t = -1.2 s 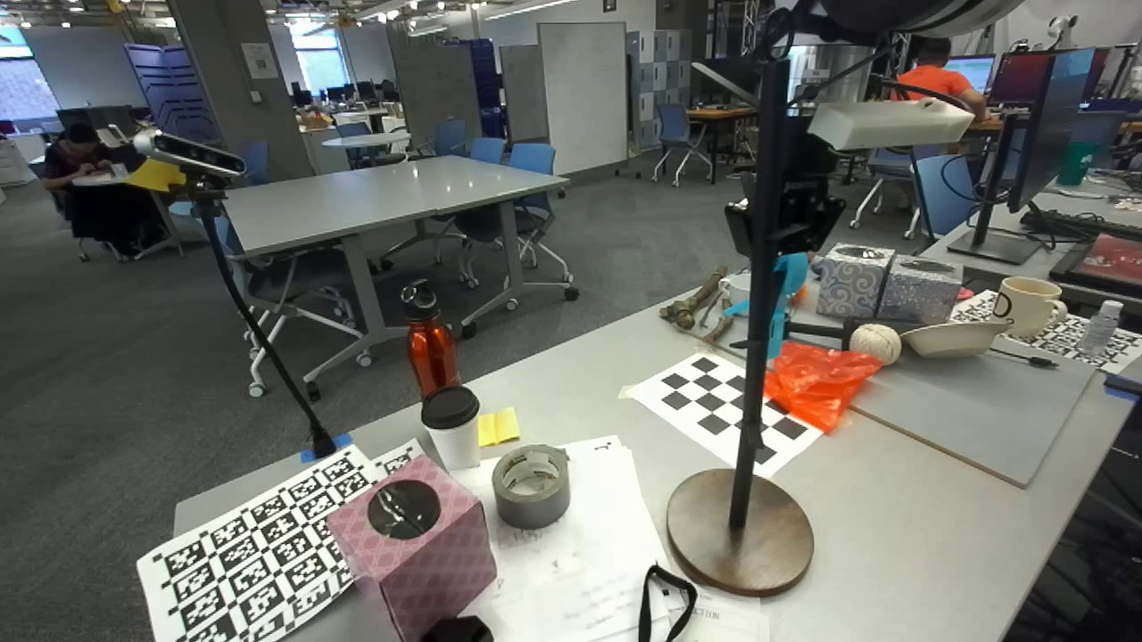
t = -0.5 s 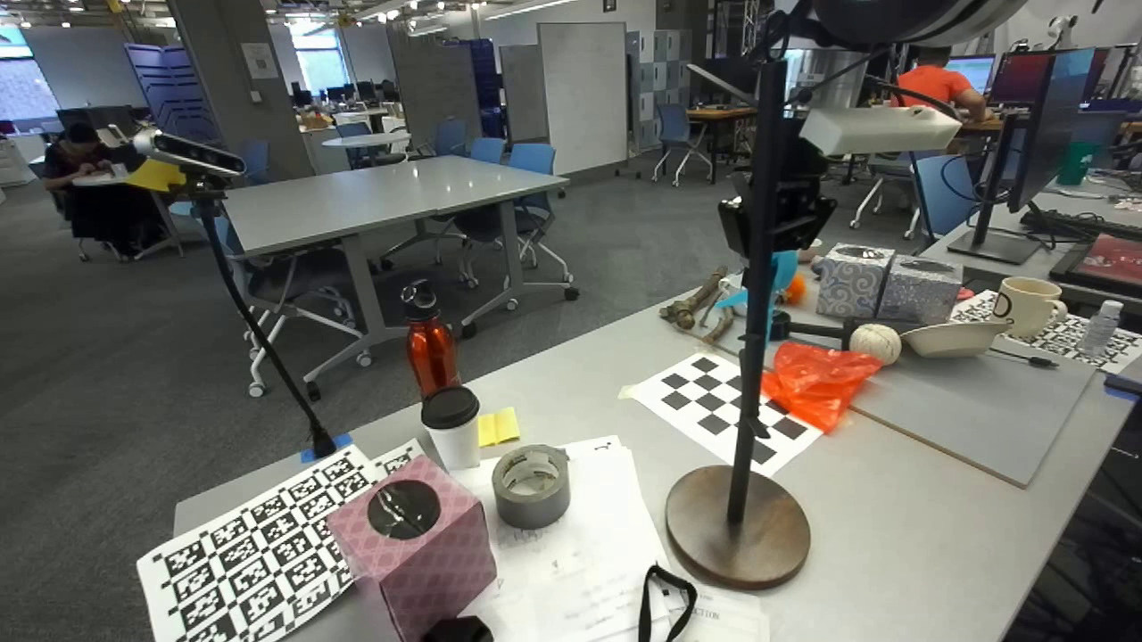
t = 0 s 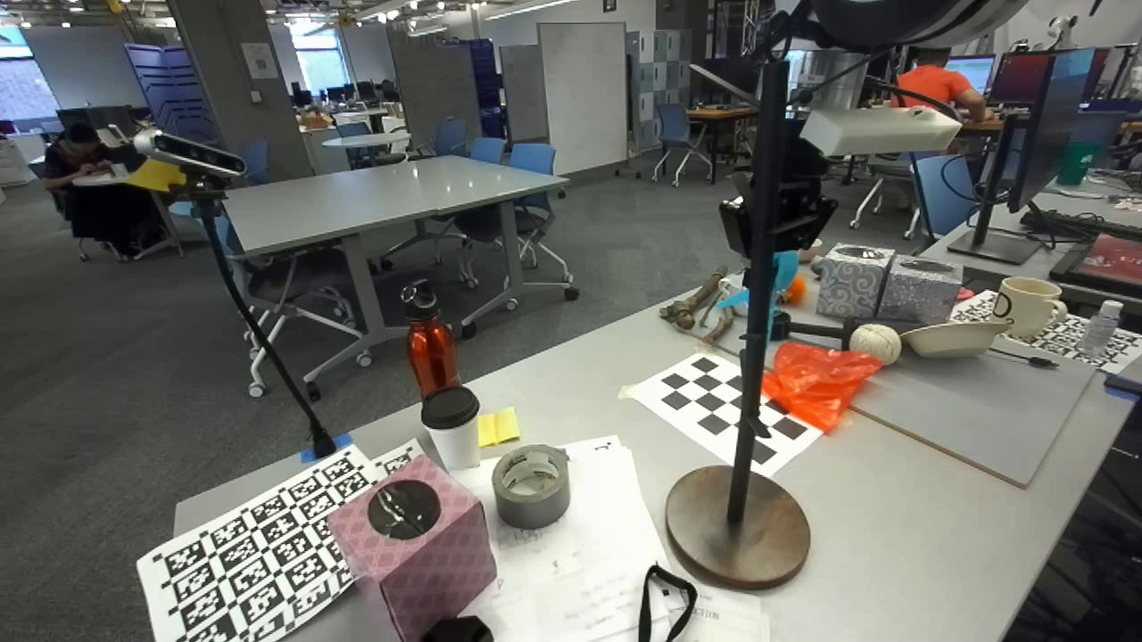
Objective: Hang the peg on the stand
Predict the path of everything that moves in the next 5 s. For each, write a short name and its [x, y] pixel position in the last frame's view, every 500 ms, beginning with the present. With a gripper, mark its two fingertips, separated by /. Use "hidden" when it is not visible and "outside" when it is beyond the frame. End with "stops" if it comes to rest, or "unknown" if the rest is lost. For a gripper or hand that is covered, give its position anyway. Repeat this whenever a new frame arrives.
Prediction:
blue clothes peg: [764, 292] [771, 318] [766, 321] [765, 321] [774, 319] [789, 318] stops
gripper: [771, 284]/[754, 287] [776, 287]/[745, 292] [792, 279]/[729, 289] [792, 279]/[728, 288] [799, 265]/[736, 275] [799, 252]/[738, 262] [798, 247]/[739, 258] [794, 246]/[740, 259] [786, 242]/[737, 255] [792, 238]/[744, 252] [816, 222]/[768, 236]

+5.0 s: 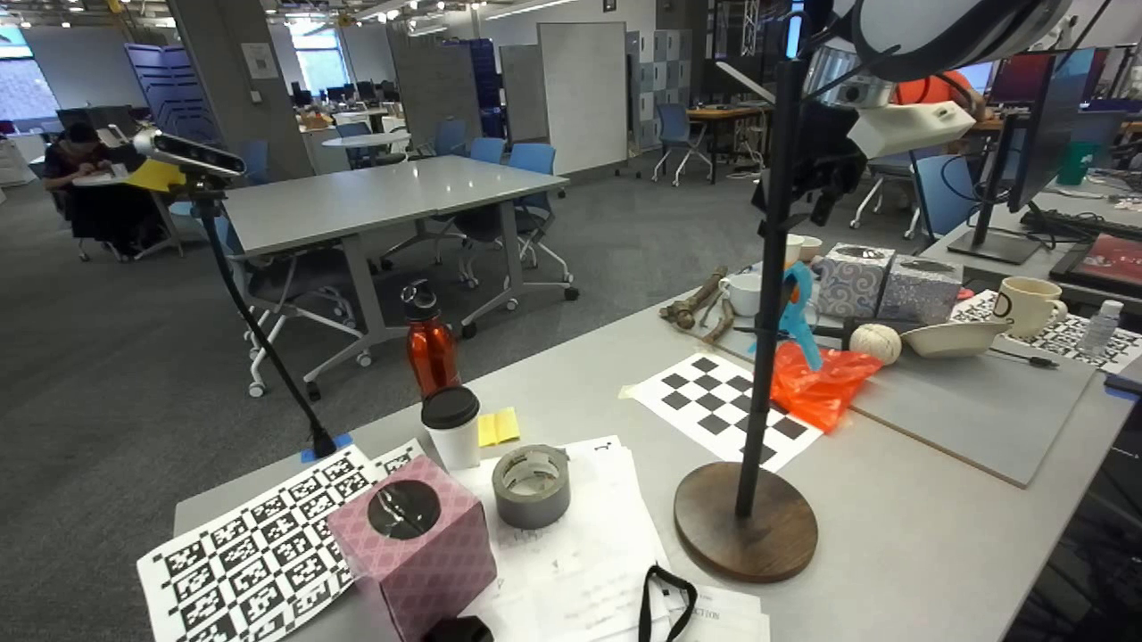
gripper: [816, 222]/[768, 236] [845, 208]/[795, 221] [877, 220]/[824, 232] [884, 226]/[832, 238] [900, 217]/[848, 227] [913, 210]/[861, 220] [924, 217]/[874, 229] stops

